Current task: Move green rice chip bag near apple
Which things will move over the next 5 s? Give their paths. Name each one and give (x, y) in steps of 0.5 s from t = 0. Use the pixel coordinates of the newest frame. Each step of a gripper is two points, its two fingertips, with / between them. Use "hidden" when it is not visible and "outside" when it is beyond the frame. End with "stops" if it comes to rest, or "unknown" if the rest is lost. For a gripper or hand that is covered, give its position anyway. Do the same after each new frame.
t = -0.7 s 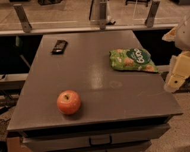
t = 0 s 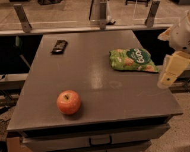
green rice chip bag: (132, 60) (132, 60) (132, 60) (132, 60) (132, 60) (132, 60) (130, 58) (132, 54) (130, 53) (121, 59) (110, 68)
robot gripper: (161, 86)/(159, 37) (150, 79)/(149, 35) (139, 71)/(140, 34) (132, 69)/(134, 37) (126, 70)/(128, 45) (123, 66)/(125, 50) (123, 62)/(124, 50) (125, 56)/(126, 46) (124, 55)/(125, 45) (116, 60)/(116, 50) (105, 70)/(104, 60)

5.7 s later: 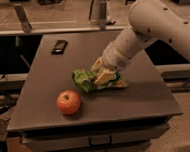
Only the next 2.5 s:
green rice chip bag: (98, 80) (98, 83) (98, 86) (98, 91) (98, 92) (98, 92)
red apple: (69, 102) (68, 103) (67, 104) (65, 108) (62, 112) (62, 112)
robot gripper: (94, 83)/(91, 73) (95, 86)/(90, 75) (96, 90)/(90, 77) (99, 96)/(90, 75) (108, 98)/(98, 57) (122, 82)/(117, 39)

